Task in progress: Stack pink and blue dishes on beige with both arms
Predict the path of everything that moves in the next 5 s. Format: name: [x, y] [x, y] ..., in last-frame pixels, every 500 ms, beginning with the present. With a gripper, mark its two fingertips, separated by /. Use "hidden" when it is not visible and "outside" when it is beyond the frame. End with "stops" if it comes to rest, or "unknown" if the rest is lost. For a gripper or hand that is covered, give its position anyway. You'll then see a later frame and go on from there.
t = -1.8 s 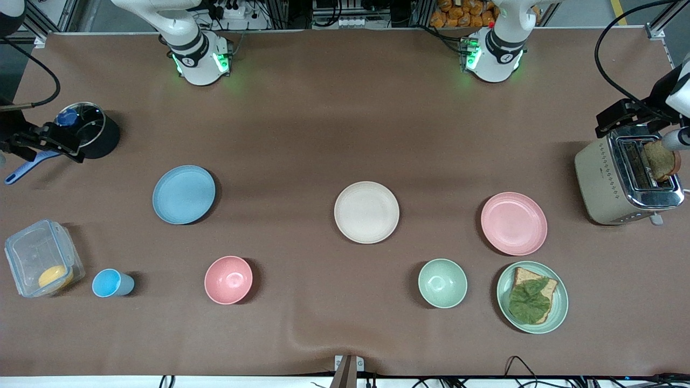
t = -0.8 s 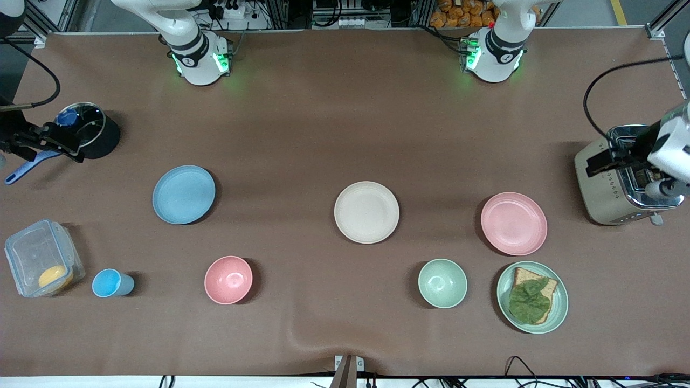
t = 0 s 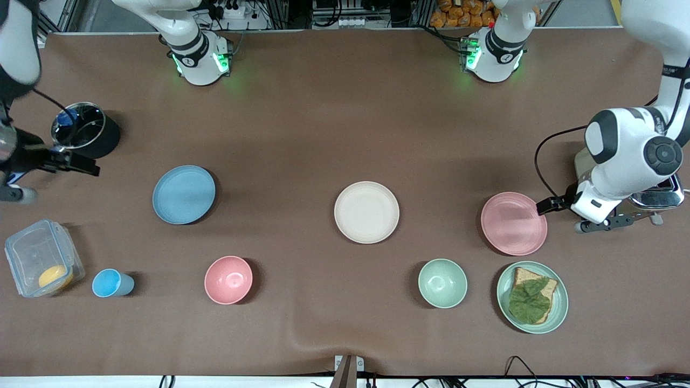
pink plate: [514, 223] [514, 223] [515, 223] [516, 224] [517, 224] [478, 215] [438, 206] [405, 203] [378, 207] [372, 209] [369, 210]
blue plate: [184, 195] [184, 195] [184, 195] [184, 195] [184, 195] [183, 195] [183, 195] [179, 195] [172, 195] [182, 194] [206, 192]
robot's left gripper: [540, 213]/[569, 208] [534, 217]/[561, 211] [535, 217]/[560, 211] [535, 218]/[553, 213] [543, 218]/[545, 218] [527, 217]/[528, 217] [477, 202]/[479, 202] [433, 194]/[435, 194] [408, 201]/[409, 201] [399, 203]/[400, 203] [396, 203]/[399, 203]
robot's right gripper: [59, 169]/[97, 172] [95, 192]/[127, 193] [123, 196]/[150, 194] [136, 199]/[162, 195] [145, 198]/[167, 195] [159, 197]/[161, 197] [153, 196]/[154, 196] [144, 197]/[145, 197] [139, 197]/[140, 197] [147, 195]/[149, 195] [169, 193]/[170, 193]

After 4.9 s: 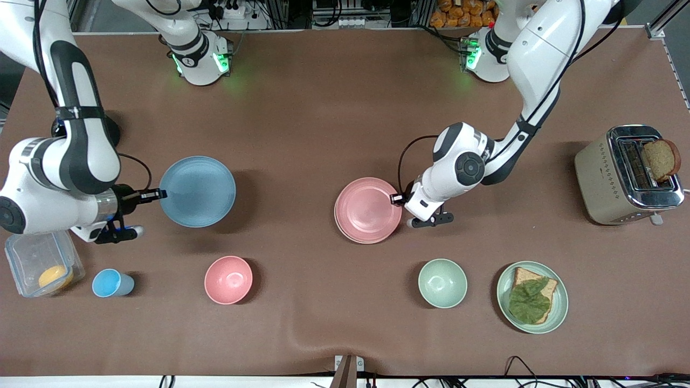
blue plate: [197, 192] [253, 194] [307, 199] [345, 206] [358, 210] [364, 211] stops
robot's left gripper: [397, 203]/[398, 203] [386, 208]/[403, 206] [443, 200]/[478, 192] [504, 193]/[543, 182] [552, 176]/[596, 170] [570, 163]/[615, 159] [569, 156]/[614, 152] [566, 149]/[612, 145] [570, 147]/[614, 142] [586, 147]/[628, 140] [567, 143]/[611, 138]
robot's right gripper: [164, 193]/[165, 193] [215, 189]/[216, 189] [278, 193]/[279, 193] [318, 198]/[319, 198] [332, 199]/[333, 199] [325, 201]/[344, 205] [271, 213]/[297, 220] [180, 209]/[209, 213] [119, 202]/[153, 204] [77, 163]/[115, 166] [53, 150]/[94, 154]

